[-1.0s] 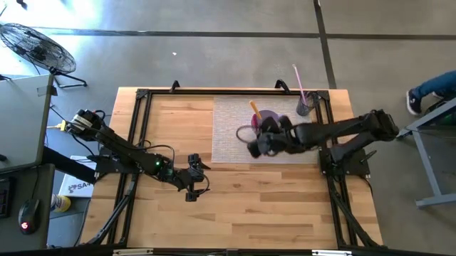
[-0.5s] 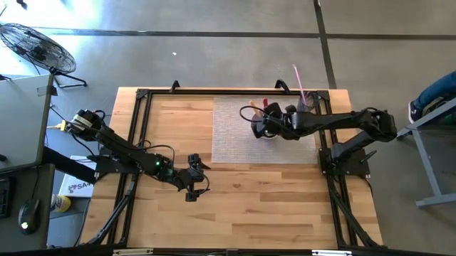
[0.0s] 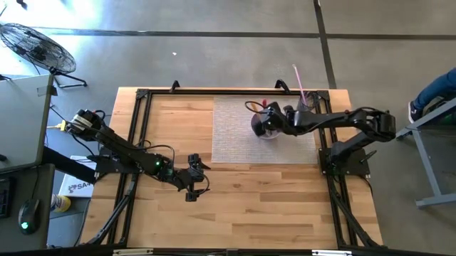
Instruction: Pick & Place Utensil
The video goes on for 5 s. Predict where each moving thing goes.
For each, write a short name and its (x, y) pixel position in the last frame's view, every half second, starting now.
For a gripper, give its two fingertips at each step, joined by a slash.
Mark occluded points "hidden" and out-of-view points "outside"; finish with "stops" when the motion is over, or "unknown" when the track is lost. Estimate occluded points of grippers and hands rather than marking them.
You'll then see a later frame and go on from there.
robot's left gripper: (211, 170)/(210, 189) (211, 170)/(210, 189) (211, 170)/(210, 189) (211, 170)/(210, 189) (211, 170)/(210, 189) (211, 170)/(211, 189) (216, 160)/(215, 180) (198, 125)/(203, 144) (178, 122)/(184, 139) (179, 128)/(184, 144) (180, 130)/(184, 146)
robot's right gripper: (264, 117)/(266, 116) (264, 120)/(268, 118) (257, 122)/(261, 119) (251, 163)/(251, 160) (261, 175)/(261, 175) (277, 148)/(277, 148) (290, 133)/(290, 133) (288, 144)/(288, 144) (287, 147)/(287, 147) (285, 148)/(285, 148) (283, 146)/(283, 146)

